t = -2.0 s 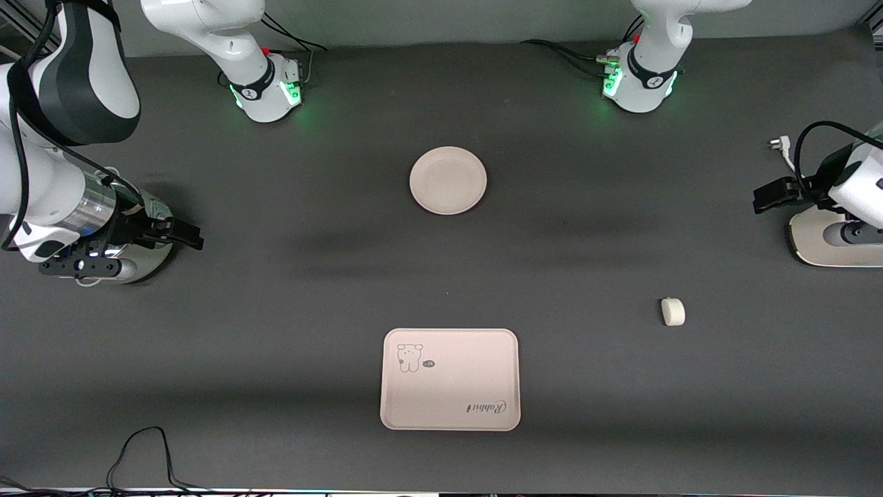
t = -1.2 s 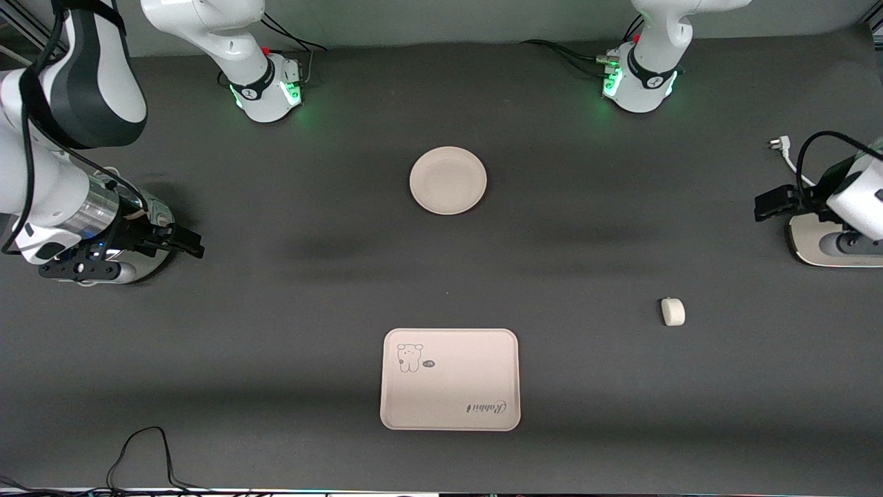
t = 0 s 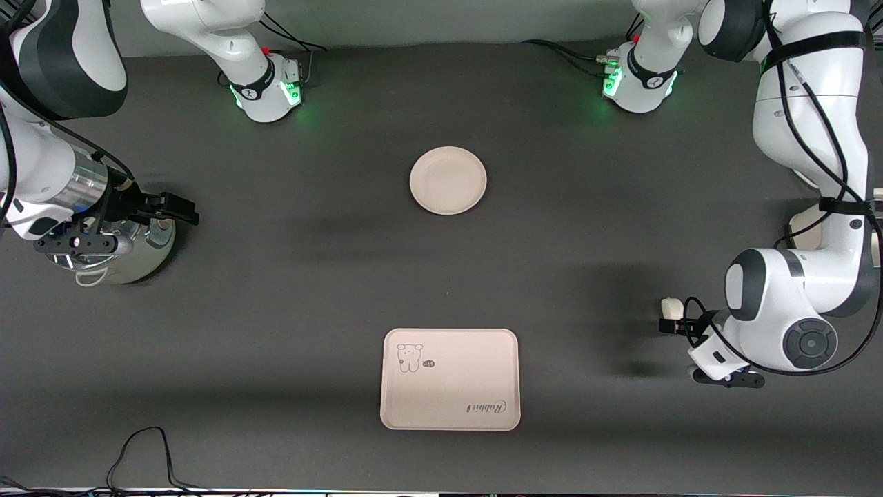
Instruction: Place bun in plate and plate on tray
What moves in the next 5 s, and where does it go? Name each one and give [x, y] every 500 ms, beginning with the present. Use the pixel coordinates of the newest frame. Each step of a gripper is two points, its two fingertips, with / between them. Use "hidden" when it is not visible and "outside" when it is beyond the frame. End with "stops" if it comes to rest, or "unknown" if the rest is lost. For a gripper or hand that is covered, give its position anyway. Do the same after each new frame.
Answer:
small white bun: [672, 312] [672, 312] [672, 312] [672, 312] [671, 298] hidden hidden hidden hidden hidden [444, 179]
robot's left gripper: [666, 324]/[706, 327] [651, 318]/[688, 321] [656, 316]/[691, 318] [665, 309]/[677, 310] [664, 298]/[675, 298] [572, 245]/[585, 242] [494, 204]/[507, 200] [456, 183]/[468, 180] [444, 176]/[456, 173] [434, 179]/[465, 170] [485, 207]/[521, 193]
robot's right gripper: [152, 220]/[196, 221] [155, 222]/[199, 222] [155, 225]/[200, 225] [160, 225]/[204, 225] [208, 237]/[246, 235] [279, 241]/[302, 237] [311, 238]/[329, 233] [334, 241]/[346, 234] [347, 222]/[357, 214] [372, 210]/[382, 200] [390, 203]/[403, 193]

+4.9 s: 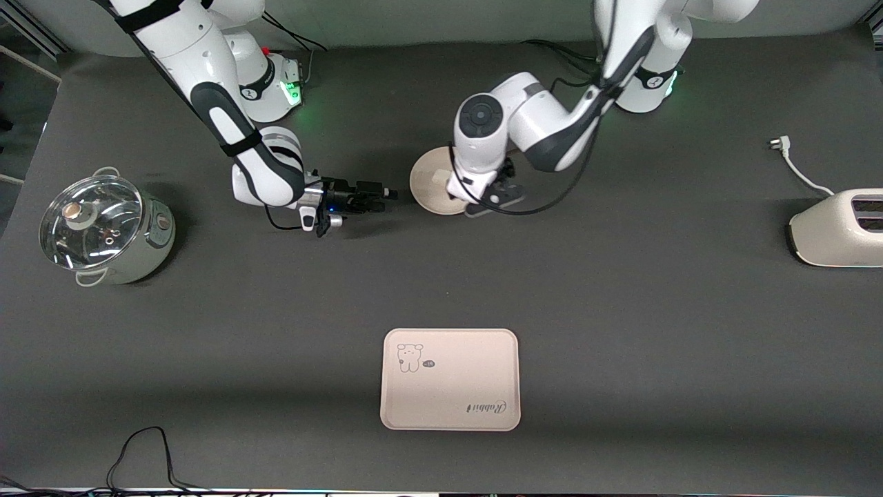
small white bun: [444, 179] [444, 179] [445, 179] [446, 187] [444, 203] [447, 222] [443, 247] [435, 291] [436, 344] [437, 365] [436, 373]
round cream plate: [448, 181] [448, 181] [449, 181] [453, 177] [458, 188] [462, 208] [459, 233] [452, 277] [454, 329] [456, 352] [454, 360]
robot's left gripper: [462, 196]/[497, 183] [570, 236]/[614, 225] [661, 253]/[710, 247] [690, 250]/[742, 246] [723, 231]/[778, 227] [734, 222]/[791, 216] [750, 222]/[806, 214] [749, 222]/[805, 215] [742, 220]/[798, 213] stops
robot's right gripper: [386, 206]/[398, 195] [404, 193]/[418, 182] [411, 191]/[422, 183] [419, 186]/[420, 185] [419, 193]/[420, 192] [423, 212]/[423, 211] [420, 230]/[420, 230] [407, 276]/[408, 276] [407, 329]/[408, 329] [404, 367]/[406, 367] [408, 364]/[409, 364]

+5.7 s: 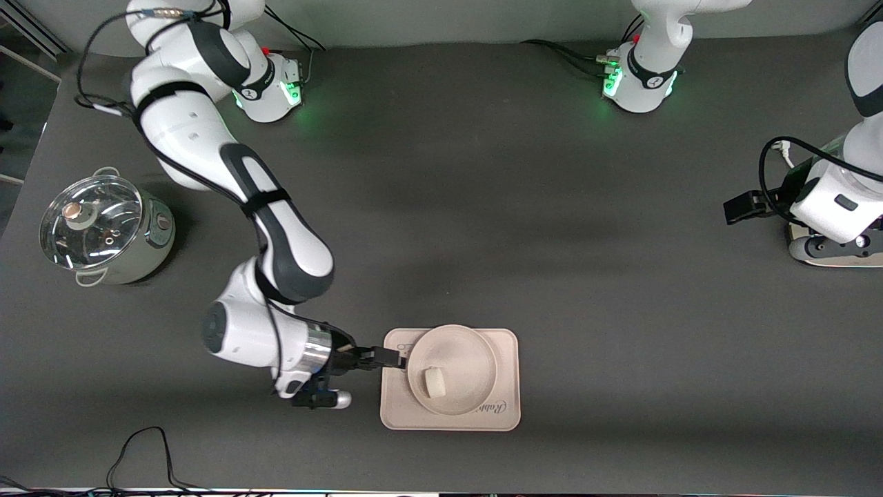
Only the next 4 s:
robot's left gripper: [730, 219]/[787, 212] [731, 219]/[788, 212] [734, 219]/[790, 212] [742, 218]/[795, 207] [747, 218]/[800, 200] [766, 210]/[823, 206] stops
robot's right gripper: [372, 366]/[403, 365] [256, 334]/[295, 331] [158, 236]/[206, 231] [137, 222]/[186, 220] [137, 208]/[185, 207] [138, 211]/[186, 209] stops

